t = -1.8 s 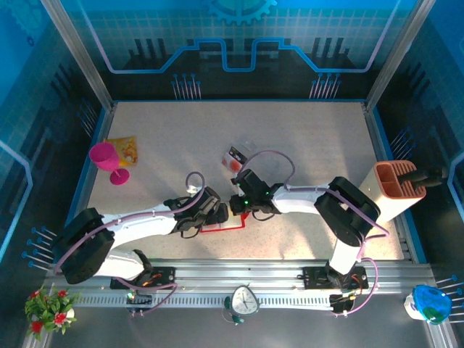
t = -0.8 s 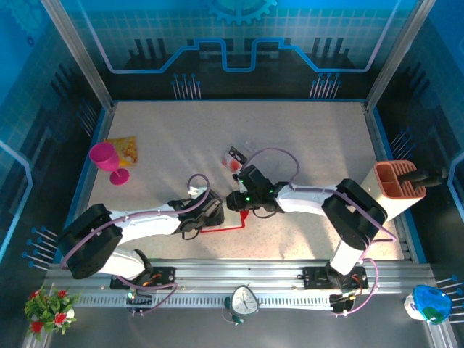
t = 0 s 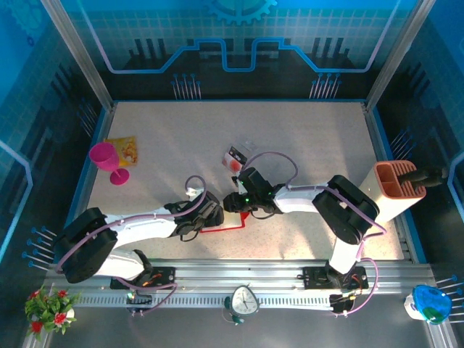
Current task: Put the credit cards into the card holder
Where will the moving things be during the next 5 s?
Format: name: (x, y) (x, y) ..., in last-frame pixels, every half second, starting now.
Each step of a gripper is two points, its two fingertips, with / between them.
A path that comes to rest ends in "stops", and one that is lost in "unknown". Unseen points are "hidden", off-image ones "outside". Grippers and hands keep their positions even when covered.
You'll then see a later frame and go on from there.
robot's left gripper: (198, 217)/(218, 214) (193, 214)/(217, 210) (184, 211)/(208, 206) (179, 213)/(203, 206) (173, 213)/(198, 206) (173, 215)/(198, 208) (175, 217)/(200, 211) (178, 221)/(202, 214) stops
robot's right gripper: (225, 206)/(231, 206) (224, 208)/(229, 208) (214, 208)/(223, 208) (210, 209)/(219, 208) (208, 208)/(218, 207) (231, 197)/(241, 196) (237, 156)/(247, 154) (229, 158)/(237, 154) (232, 162)/(237, 158) (233, 163)/(235, 161) (231, 161)/(231, 161)

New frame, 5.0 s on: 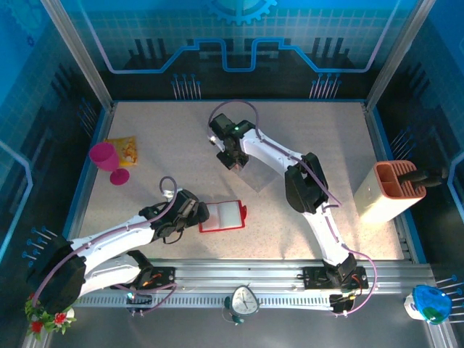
red and white credit card: (231, 162) (230, 157) (230, 172) (228, 202) (226, 204) (224, 206) (224, 208) (223, 208) (222, 209) (223, 210) (221, 212)
robot's right gripper: (231, 161)/(231, 161) (228, 154)/(228, 154) (233, 172)/(234, 172) (233, 203)/(234, 203) (232, 205)/(232, 205) (230, 207)/(230, 207) (230, 209)/(230, 209) (228, 210)/(229, 210) (228, 209)/(228, 209) (228, 210)/(228, 210) (227, 213)/(227, 213)

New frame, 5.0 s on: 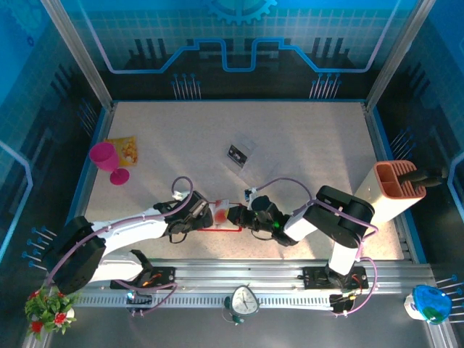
red and white credit card: (221, 212) (221, 215) (221, 217) (220, 217) (220, 217) (220, 217) (218, 217) (217, 217) (215, 217) (210, 217) (210, 217)
robot's left gripper: (180, 223)/(205, 218) (180, 223)/(205, 218) (180, 223)/(205, 218) (180, 223)/(205, 218) (180, 223)/(205, 218) (180, 223)/(205, 218) (180, 222)/(205, 216) (169, 220)/(193, 212) (168, 223)/(193, 216) stops
robot's right gripper: (227, 213)/(227, 213) (229, 216)/(229, 216) (227, 218)/(227, 218) (226, 219)/(227, 219) (227, 219)/(227, 219) (224, 219)/(224, 219) (217, 219)/(224, 221) (223, 208)/(226, 208) (220, 216)/(221, 215) (213, 216)/(214, 216) (215, 211)/(216, 211)

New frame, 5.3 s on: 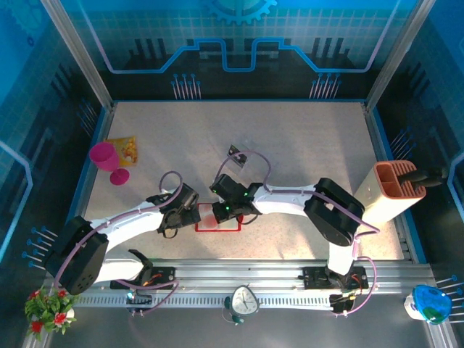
red card holder: (218, 217) (218, 217) (218, 217) (218, 217) (227, 216) stops
robot's left gripper: (168, 224)/(192, 217) (168, 224)/(192, 217) (169, 220)/(194, 212) (169, 217)/(194, 209) (173, 217)/(197, 209) (176, 218)/(201, 211) (176, 219)/(201, 212) (176, 219)/(201, 213) (176, 219)/(201, 213) (181, 215)/(206, 209) (199, 216)/(225, 214)
robot's right gripper: (218, 214)/(218, 214) (213, 215)/(214, 215) (221, 211)/(225, 209) (236, 212)/(247, 208) (254, 209)/(255, 209) (247, 204)/(247, 204) (229, 209)/(229, 209) (227, 210)/(228, 210) (223, 211)/(224, 211) (230, 199)/(231, 199) (242, 208)/(242, 208)

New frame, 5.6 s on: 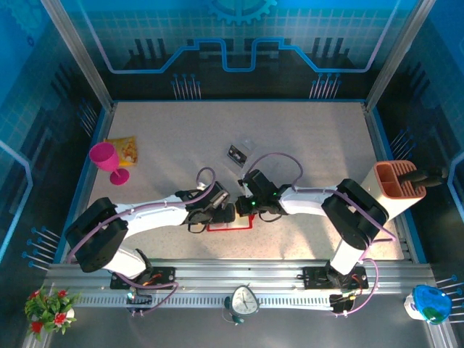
robot's left gripper: (204, 217)/(229, 215) (205, 217)/(229, 216) (204, 218)/(224, 216) (204, 217)/(225, 216) (190, 214)/(215, 210) (177, 209)/(201, 202) (167, 215)/(192, 207) (171, 212)/(195, 204) (175, 213)/(199, 206) (181, 215)/(205, 207) (183, 215)/(207, 207)
robot's right gripper: (238, 209)/(239, 209) (237, 209)/(237, 209) (237, 207)/(243, 207) (232, 209)/(239, 209) (223, 205)/(232, 205) (211, 209)/(223, 208) (203, 214)/(216, 213) (204, 214)/(216, 213) (217, 188)/(229, 188) (230, 160)/(240, 157) (232, 154)/(238, 150)

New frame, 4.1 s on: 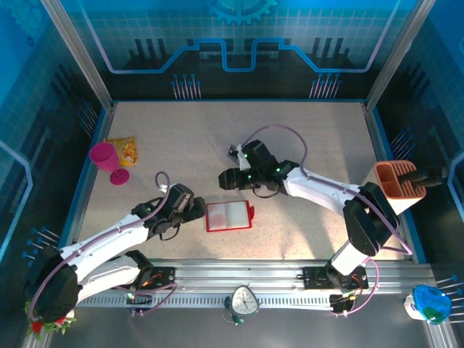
black credit card: (237, 155) (237, 155) (237, 155) (237, 155) (238, 155) (236, 152) (235, 146) (243, 191) (237, 202) (231, 204) (231, 207)
robot's left gripper: (176, 214)/(200, 206) (182, 215)/(206, 207) (183, 215)/(207, 207) (184, 215)/(208, 208) (184, 216)/(208, 208) (185, 213)/(209, 206) (184, 211)/(208, 205) (188, 211)/(212, 207) (190, 217)/(215, 216) (187, 220)/(212, 219) (186, 221)/(212, 219)
robot's right gripper: (221, 183)/(233, 182) (231, 159)/(239, 156) (231, 153)/(238, 149) (235, 152)/(241, 148) (237, 152)/(238, 151) (236, 150)/(237, 150) (236, 143)/(236, 143) (246, 188)/(247, 188) (242, 199)/(243, 199) (237, 202)/(237, 202) (236, 205)/(236, 205)

